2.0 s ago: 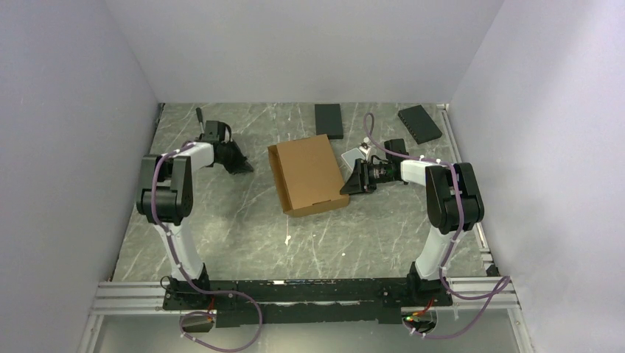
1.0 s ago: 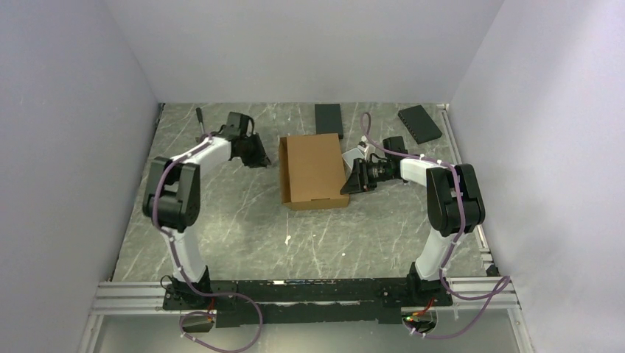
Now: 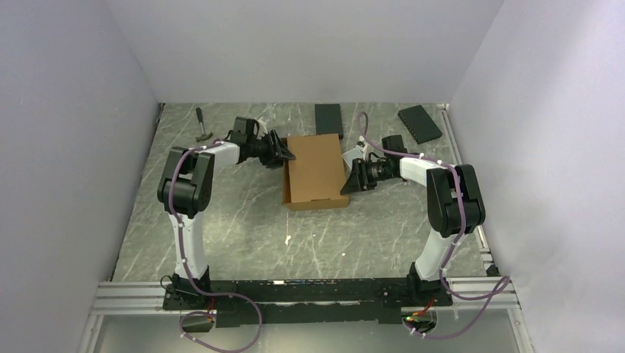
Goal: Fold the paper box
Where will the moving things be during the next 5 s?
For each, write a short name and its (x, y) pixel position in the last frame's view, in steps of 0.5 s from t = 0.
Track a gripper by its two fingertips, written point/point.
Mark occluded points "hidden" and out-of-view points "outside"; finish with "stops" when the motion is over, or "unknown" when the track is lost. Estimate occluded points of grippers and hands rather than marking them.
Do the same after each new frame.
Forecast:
robot's left gripper: (288, 164)/(295, 159) (284, 175)/(288, 173) (263, 179)/(282, 172) (268, 161)/(282, 149) (276, 155)/(286, 146) (285, 149)/(286, 148) (271, 160)/(284, 154) (260, 197)/(276, 187) (273, 210)/(289, 198) (286, 214)/(301, 204) (300, 207)/(300, 207)
robot's right gripper: (341, 193)/(347, 192) (340, 196)/(347, 194) (344, 193)/(355, 185) (335, 159)/(347, 158) (330, 158)/(338, 159) (328, 159)/(335, 160) (326, 162)/(336, 162) (338, 179)/(350, 174) (338, 186)/(349, 185) stops

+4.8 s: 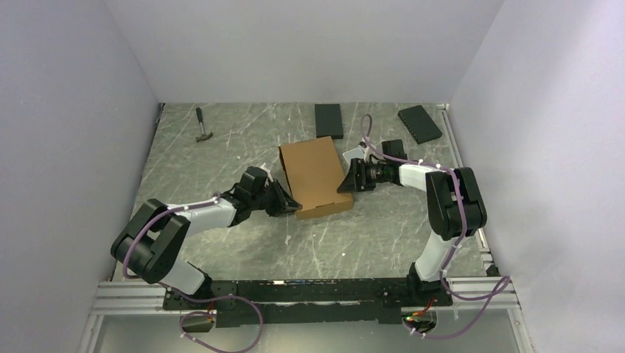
brown cardboard box: (316, 178) (316, 178) (316, 178) (318, 178) (318, 181) (318, 186) (321, 188) (323, 188) (327, 183) (329, 178) (331, 175)
robot's left gripper: (299, 208)/(300, 207) (292, 209)/(303, 204) (262, 175)/(277, 161) (284, 170)/(294, 162) (287, 170)/(289, 168) (270, 190)/(284, 181) (272, 207)/(282, 195) (279, 204)/(285, 197) (281, 205)/(286, 197) (299, 190)/(305, 184) (306, 190)/(313, 184)
robot's right gripper: (337, 191)/(346, 190) (336, 190)/(347, 188) (337, 189)/(348, 187) (337, 191)/(348, 189) (337, 190)/(349, 188) (338, 183)/(348, 183) (349, 181)/(350, 181) (350, 181)/(351, 182) (357, 180)/(357, 180) (362, 184)/(363, 185) (366, 175)/(371, 175)

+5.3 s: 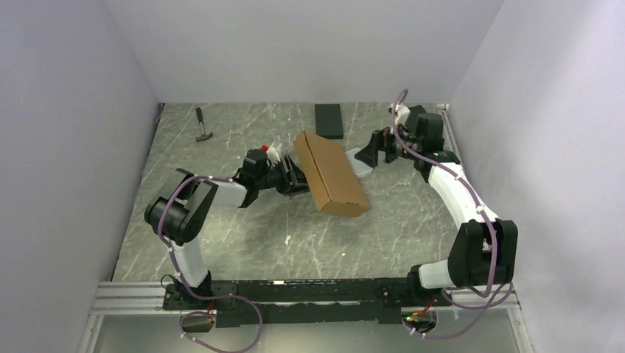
brown cardboard box: (332, 175) (335, 174) (342, 170) (347, 166) (349, 165) (351, 165) (353, 165) (351, 168) (325, 181) (317, 187) (320, 190)
robot's left gripper: (307, 187)/(314, 182) (311, 186)/(318, 180) (309, 186)/(318, 180) (321, 173)/(329, 167) (327, 174)/(335, 168) (330, 171)/(339, 165) (327, 173)/(336, 167) (290, 178)/(302, 177) (261, 198)/(279, 198) (260, 202)/(279, 202) (261, 193)/(282, 192)
robot's right gripper: (354, 155)/(371, 146) (320, 168)/(336, 160) (344, 160)/(350, 158) (350, 156)/(355, 156) (336, 163)/(352, 154) (340, 177)/(358, 154) (352, 173)/(365, 158) (351, 169)/(365, 161) (328, 173)/(335, 173) (326, 176)/(336, 181) (344, 179)/(363, 173)

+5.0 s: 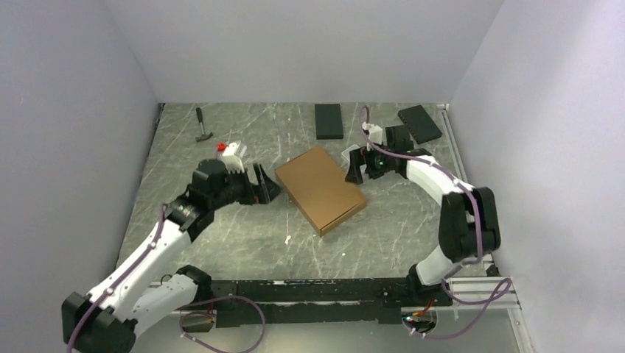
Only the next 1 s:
robot's left gripper: (261, 189)/(282, 188) (215, 166)/(230, 150) (185, 163)/(211, 153)
robot's right gripper: (347, 179)/(366, 171) (406, 148)/(438, 141) (415, 139)/(448, 139)

